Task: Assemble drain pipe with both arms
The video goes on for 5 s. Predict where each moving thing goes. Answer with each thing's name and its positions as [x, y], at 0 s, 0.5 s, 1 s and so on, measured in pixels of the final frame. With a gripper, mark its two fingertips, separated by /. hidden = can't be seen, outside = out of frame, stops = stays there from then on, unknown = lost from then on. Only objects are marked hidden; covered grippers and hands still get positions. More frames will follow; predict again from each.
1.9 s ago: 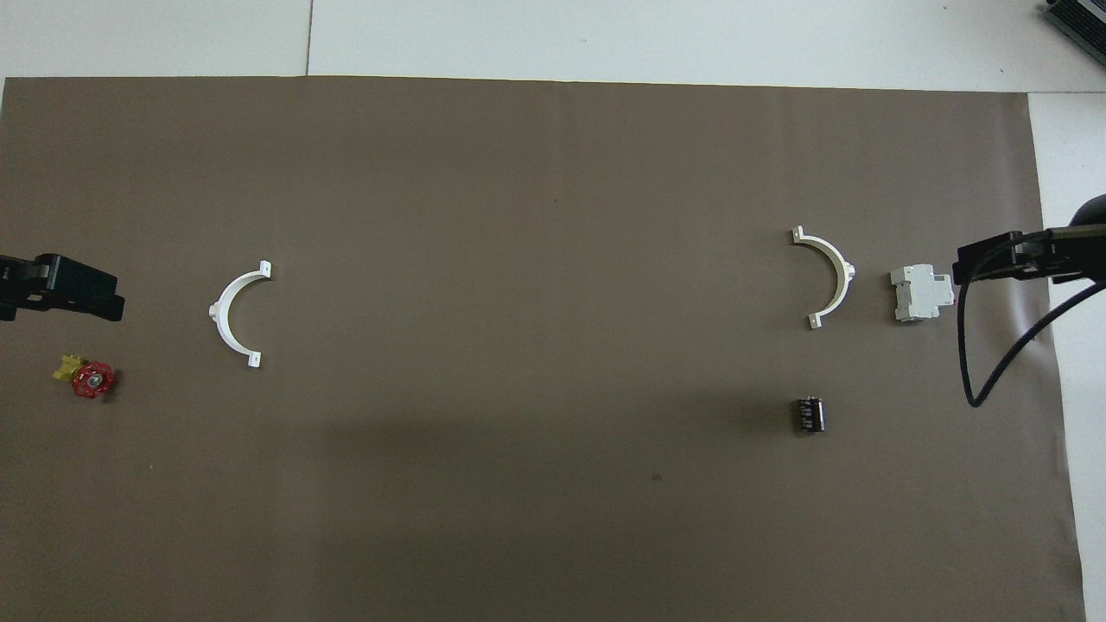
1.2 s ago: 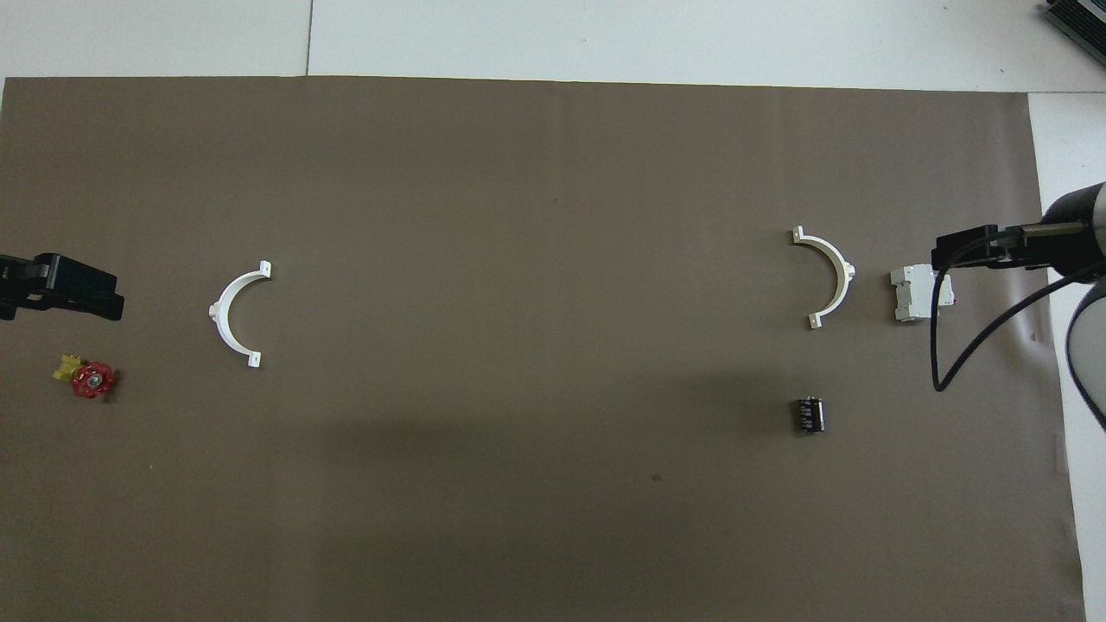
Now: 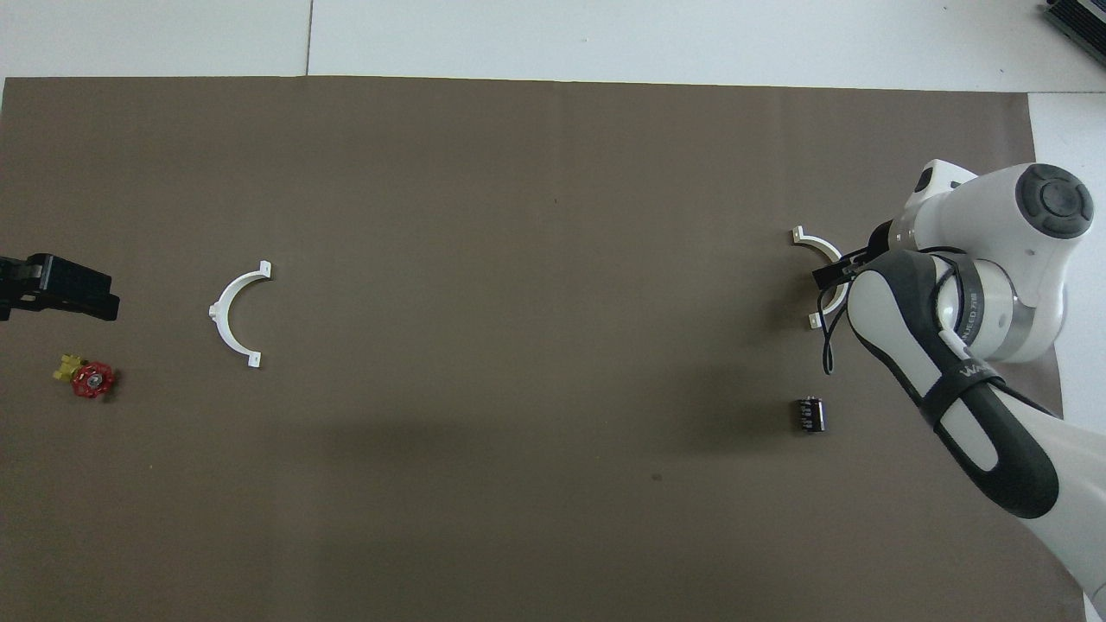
white half-ring pipe clamp: [824, 276] [824, 276] [824, 275] [826, 260] [749, 256] [635, 278] [571, 304] [547, 321] stops
robot's left gripper: [99, 305]/outside [99, 306]/outside [99, 306]/outside [100, 306]/outside [101, 311]/outside [100, 311]/outside [100, 311]/outside [102, 311]/outside [102, 311]/outside [106, 310]/[6, 312] [120, 306]/[26, 310]
robot's right gripper: [875, 252]/[821, 275] [882, 262]/[831, 284] [861, 268]/[831, 280] [855, 258]/[843, 262] [780, 253]/[766, 252] [659, 284]/[644, 282] [589, 308]/[576, 306] [573, 323]/[559, 322] [577, 327]/[548, 325] [641, 282]/[577, 272] [840, 231]/[767, 220]

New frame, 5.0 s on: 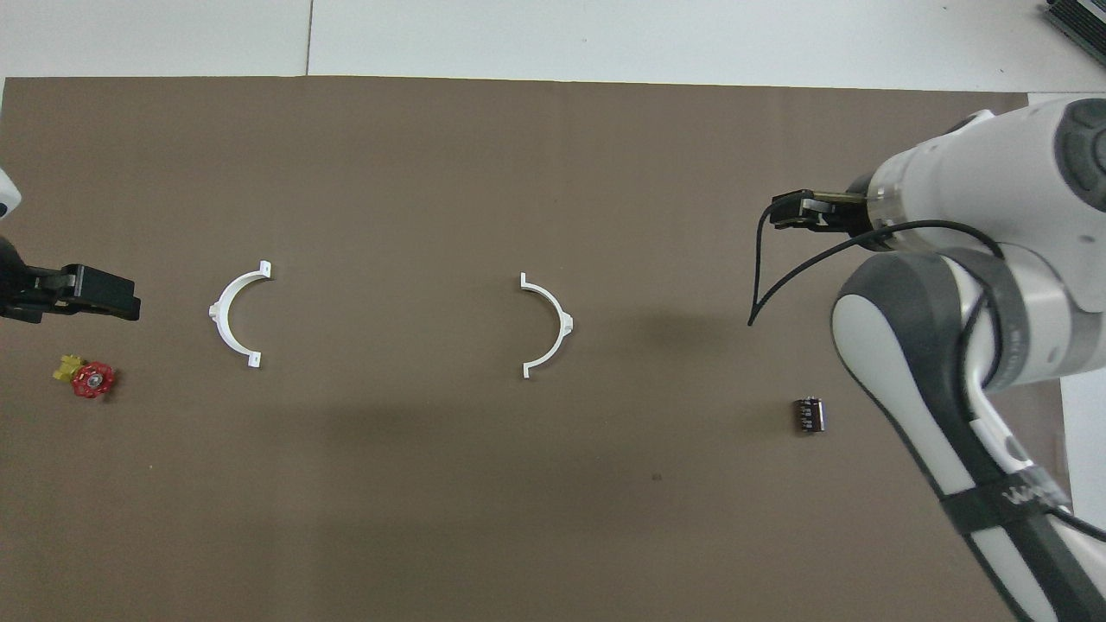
white half-ring pipe clamp: [240, 313] [240, 313] [240, 313] [240, 313] [240, 313] [240, 313] [240, 313] [240, 313] [243, 309] [244, 309] [225, 296]
robot's left gripper: [123, 305]/[29, 309] [154, 288]/[73, 305] [166, 292]/[95, 315] [200, 291]/[139, 320] [239, 297]/[184, 327] [242, 301]/[187, 330] [243, 303]/[189, 332] [241, 309]/[199, 331] [224, 319]/[220, 321] [224, 319]/[220, 321] [201, 309]/[196, 311]
robot's right gripper: [855, 230]/[782, 219] [995, 263]/[913, 254] [1045, 283]/[956, 282] [1082, 285]/[989, 290] [1081, 285]/[988, 291] [1085, 290]/[990, 296] [1070, 295]/[976, 298] stops

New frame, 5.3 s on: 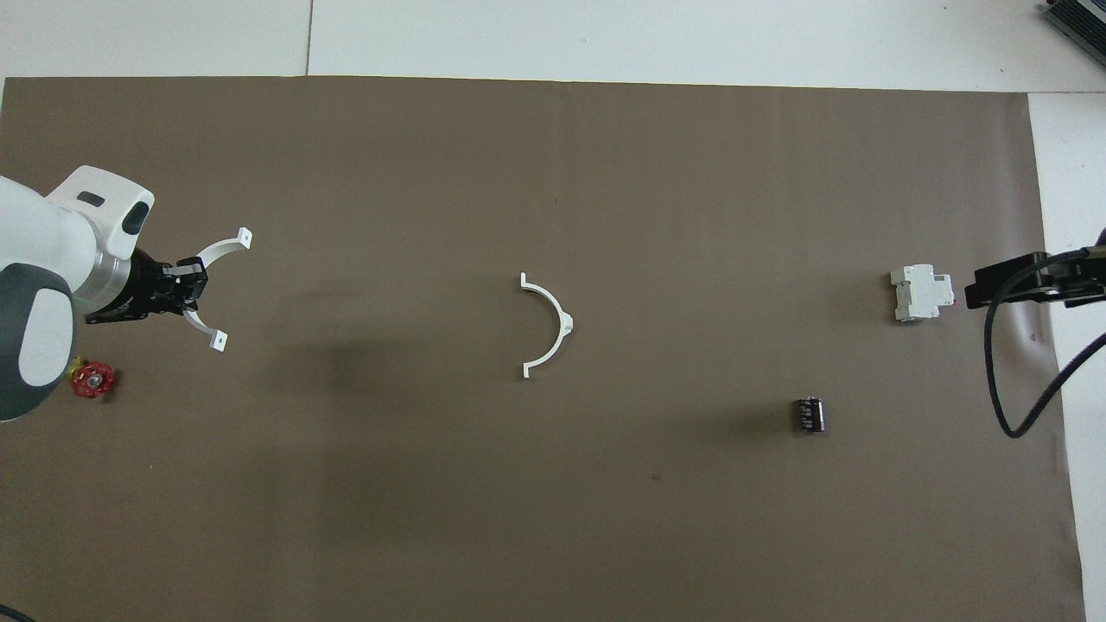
white half-ring pipe clamp: [213, 287] [202, 290] [245, 263] [308, 259] [380, 282] [434, 307] [457, 320] [469, 327] [475, 325] [481, 321] [487, 321]
robot's left gripper: [183, 299]/[178, 301] [169, 300]/[163, 302] [217, 277]/[212, 280] [292, 275]/[288, 278] [370, 295]/[365, 297] [422, 316]/[418, 319] [444, 331]/[440, 333] [458, 336]/[454, 338] [461, 336]/[457, 338] [469, 329]/[465, 331] [479, 331]/[475, 334]

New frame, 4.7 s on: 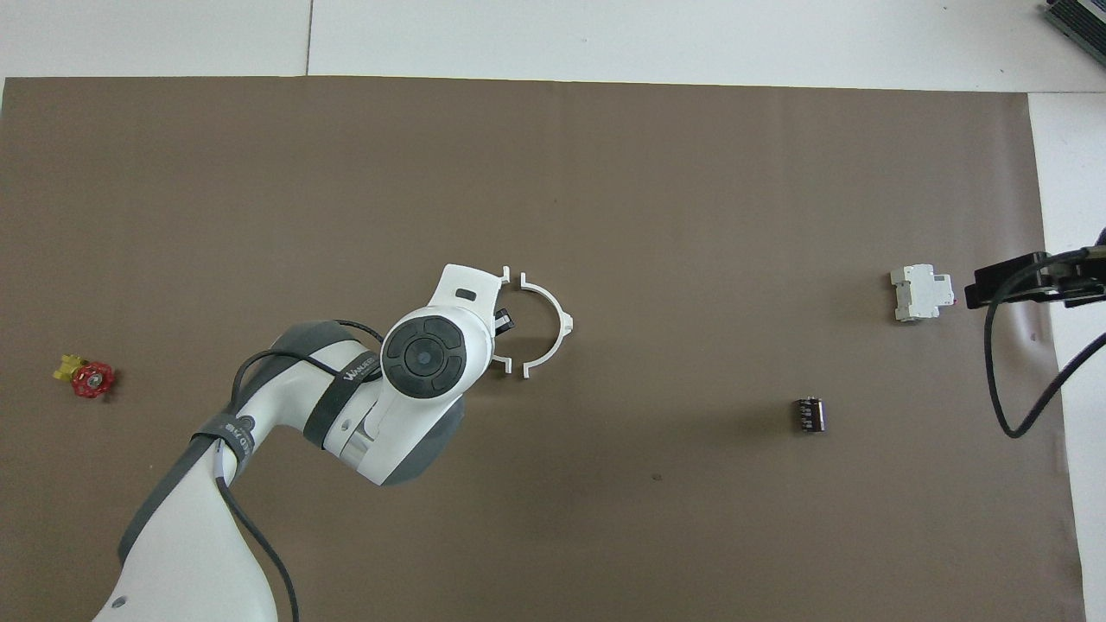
robot's left gripper: [473, 330]/[469, 332] [479, 332]/[475, 334] [482, 333]/[478, 336] [481, 333]/[477, 335] [484, 334]/[481, 337] [484, 334]/[481, 337] [491, 328]/[467, 341] [504, 320]/[452, 349] [495, 314]/[442, 344] [420, 297]/[355, 329] [261, 306]/[174, 327]

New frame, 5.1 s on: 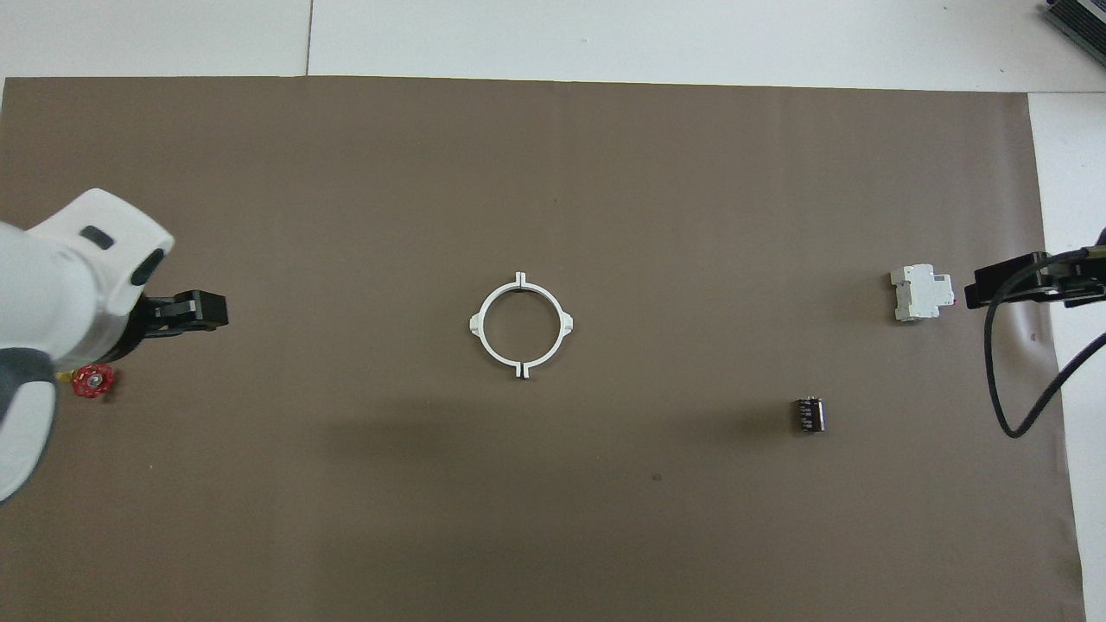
robot's left gripper: [201, 316]/[106, 334] [53, 337]/outside [61, 339]/outside [93, 337]/outside [103, 340]/[10, 333] [119, 330]/[28, 323] [138, 311]/[47, 310] [112, 282]/[12, 280] [84, 254]/outside [86, 265]/outside [90, 273]/outside
robot's right gripper: [1068, 295]/[975, 297] [1073, 295]/[980, 296] [1079, 291]/[985, 292] [1088, 289]/[992, 291] stops

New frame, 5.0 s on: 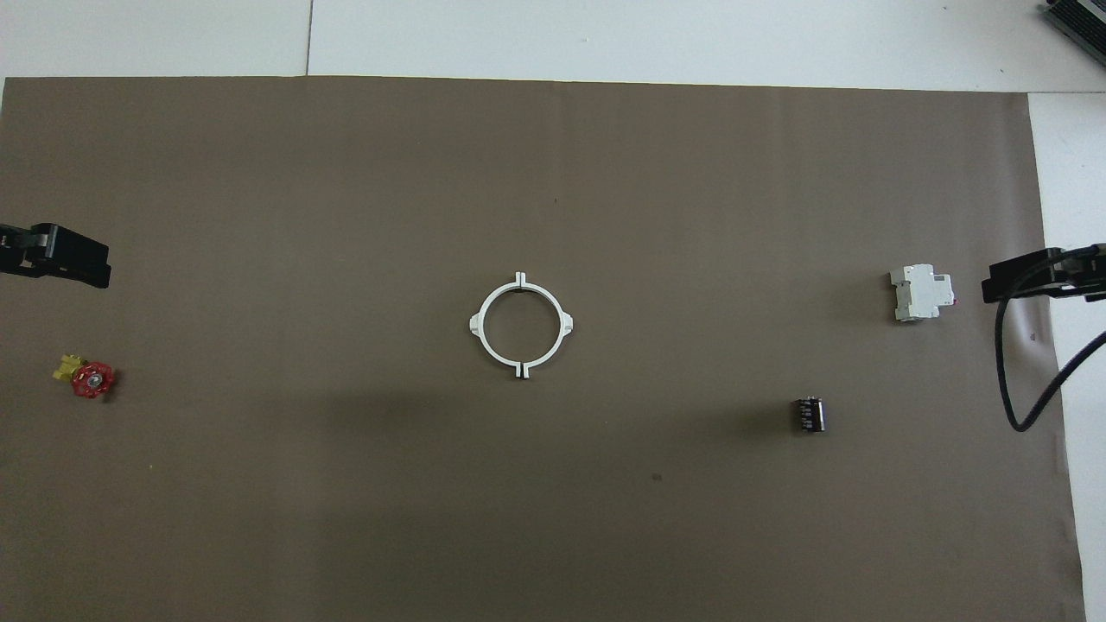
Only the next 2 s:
robot's left gripper: [90, 273]/outside [95, 274]/outside [95, 274]/outside [100, 273]/outside [110, 273]/[8, 272]

